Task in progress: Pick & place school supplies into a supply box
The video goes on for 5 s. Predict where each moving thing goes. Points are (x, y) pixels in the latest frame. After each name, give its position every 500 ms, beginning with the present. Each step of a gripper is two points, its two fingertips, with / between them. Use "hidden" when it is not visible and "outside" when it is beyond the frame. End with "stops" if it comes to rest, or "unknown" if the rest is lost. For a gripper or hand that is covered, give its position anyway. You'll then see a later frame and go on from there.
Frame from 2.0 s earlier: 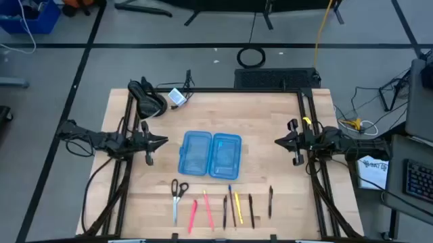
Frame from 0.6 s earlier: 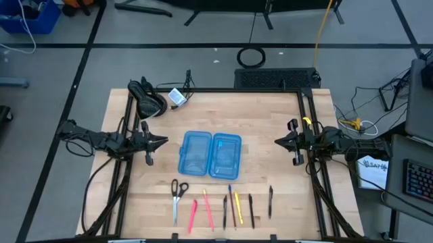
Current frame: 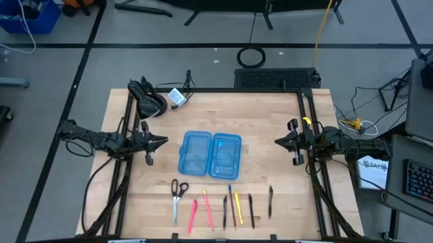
robot's left gripper: (168, 138)/(168, 140) (168, 138)/(168, 140) (168, 138)/(168, 140) (168, 138)/(168, 140) (168, 138)/(168, 140) (167, 136)/(168, 138) (163, 131)/(164, 133) stops
robot's right gripper: (274, 142)/(274, 142) (274, 142)/(274, 142) (274, 142)/(274, 142) (274, 142)/(274, 142) (274, 142)/(274, 142) (275, 142)/(275, 142) (273, 132)/(273, 132) (256, 136)/(258, 132) (268, 168)/(273, 165) (268, 187)/(274, 186) (271, 194)/(278, 194)

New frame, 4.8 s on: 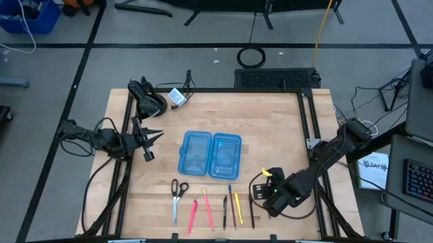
robot's right gripper: (265, 191)/(272, 191) (275, 192)/(282, 192) (271, 190)/(281, 189) (268, 190)/(277, 190) (270, 191)/(278, 190) (272, 191)/(275, 191) (270, 190)/(272, 190) (265, 188)/(266, 188) (260, 190)/(260, 190) (259, 191)/(266, 189) (261, 193)/(269, 191)

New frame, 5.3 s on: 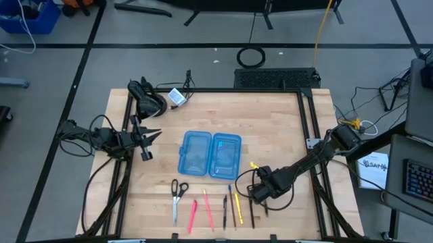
black retractable pen: (265, 201) (265, 201) (267, 200) (268, 198) (269, 195) (271, 192) (271, 192) (271, 192) (271, 192) (269, 191) (265, 189)
robot's right gripper: (268, 193)/(276, 191) (271, 193)/(275, 192) (271, 190)/(272, 189) (269, 187)/(270, 187) (268, 186)/(268, 186) (266, 187)/(266, 187) (268, 185)/(268, 185) (274, 181)/(274, 181) (278, 182)/(273, 177) (278, 185)/(272, 181) (278, 184)/(277, 183)

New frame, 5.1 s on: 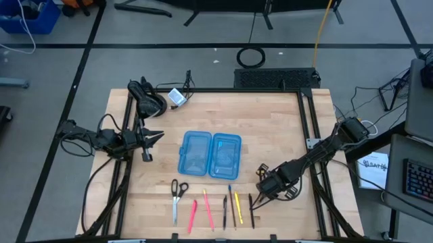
black retractable pen: (264, 189) (264, 191) (263, 190) (262, 189) (261, 188) (258, 187) (253, 185) stops
robot's left gripper: (164, 131)/(164, 134) (164, 131)/(164, 134) (164, 131)/(164, 134) (163, 131)/(164, 133) (163, 131)/(164, 133) (163, 131)/(164, 133) (163, 131)/(164, 133) (163, 131)/(164, 133) (168, 133)/(168, 135) (178, 139)/(178, 141) (188, 156)/(189, 158)
robot's right gripper: (277, 184)/(276, 183) (267, 185)/(267, 185) (268, 187)/(267, 186) (265, 188)/(261, 185) (271, 187)/(269, 186) (270, 189)/(269, 188) (264, 188)/(264, 187) (263, 185)/(263, 184) (254, 186)/(254, 186) (263, 165)/(263, 165) (265, 168)/(265, 168)

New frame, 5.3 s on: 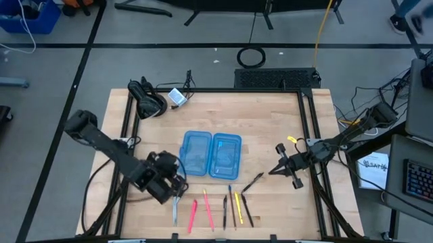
black-handled scissors: (177, 198) (177, 198) (177, 198) (177, 199) (175, 199) (174, 198) (185, 189) (202, 149) (216, 151) (221, 152) (221, 152)
robot's left gripper: (178, 167)/(179, 168) (175, 181)/(182, 184) (174, 185)/(188, 189) (175, 184)/(185, 187) (179, 184)/(183, 185) (181, 181)/(184, 183) (197, 172)/(199, 174) (214, 137)/(216, 138) (226, 139)/(228, 140) stops

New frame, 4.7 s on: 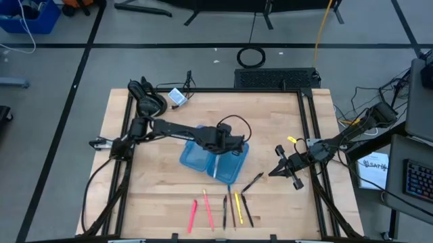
robot's left gripper: (224, 140)/(227, 141) (227, 139)/(229, 140) (228, 143)/(230, 144) (222, 140)/(224, 141) (226, 140)/(232, 144) (223, 134)/(231, 141) (189, 171)/(196, 176) (188, 194)/(189, 194) (197, 206)/(199, 207) (188, 203)/(200, 209) (189, 205)/(197, 209)

